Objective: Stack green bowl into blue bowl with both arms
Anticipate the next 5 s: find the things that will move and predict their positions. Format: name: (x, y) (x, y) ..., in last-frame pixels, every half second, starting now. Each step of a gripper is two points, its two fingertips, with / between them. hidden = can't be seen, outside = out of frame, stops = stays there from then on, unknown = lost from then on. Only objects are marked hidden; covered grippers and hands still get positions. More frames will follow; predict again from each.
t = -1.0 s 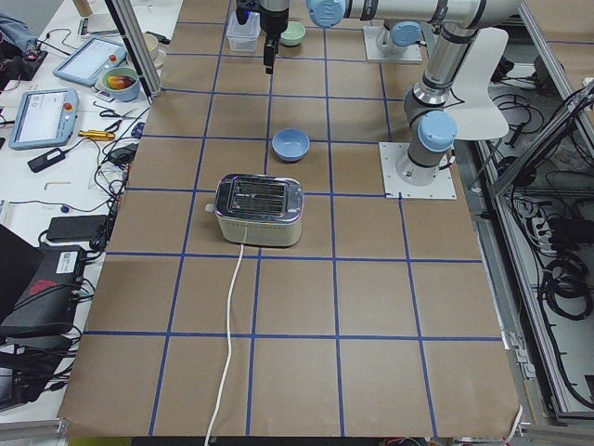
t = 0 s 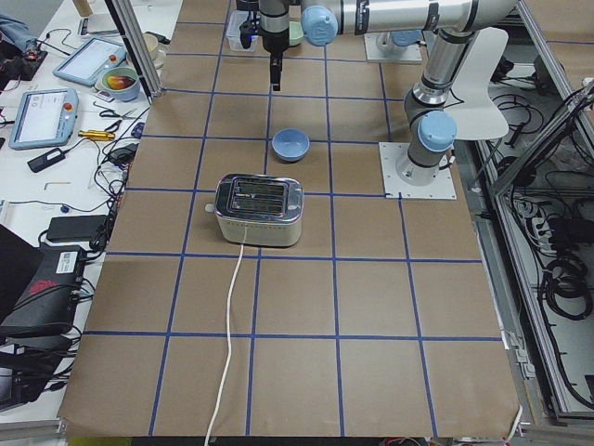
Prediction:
blue bowl: (291, 145) (291, 145) (291, 145) (286, 136) (282, 127) (276, 113) (269, 92) stops
green bowl: (291, 33) (291, 33) (291, 33) (291, 33) (291, 33) (291, 33) hidden hidden hidden (268, 40) (268, 54)
left gripper: (276, 91)/(276, 84) (287, 119)/(287, 111) (297, 140)/(296, 133) (291, 129)/(290, 123) (285, 119)/(285, 114) (278, 104)/(278, 100) (270, 83)/(270, 79) (265, 79)/(264, 74) (261, 82)/(260, 76) (258, 84)/(256, 77) (262, 80)/(261, 73)
right gripper: outside outside outside outside outside (291, 24)/(290, 19) (291, 28)/(290, 24) (285, 30)/(285, 27) (278, 32)/(278, 28) (271, 34)/(271, 30) (271, 50)/(271, 46)

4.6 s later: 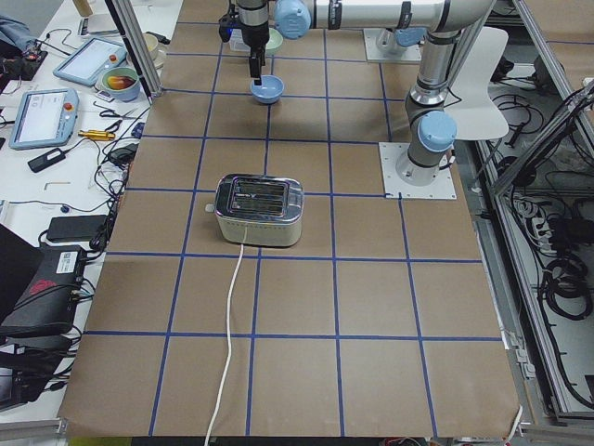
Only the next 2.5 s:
green bowl: (268, 40) (268, 56) (268, 72) (266, 85) stops
left gripper: (257, 85)/(255, 77) (263, 79)/(262, 72) (268, 73)/(268, 67) stops
right gripper: (270, 34)/(270, 31) (271, 53)/(271, 49) (273, 72)/(273, 67) (273, 77)/(273, 72) (272, 64)/(272, 59) (272, 50)/(272, 45)

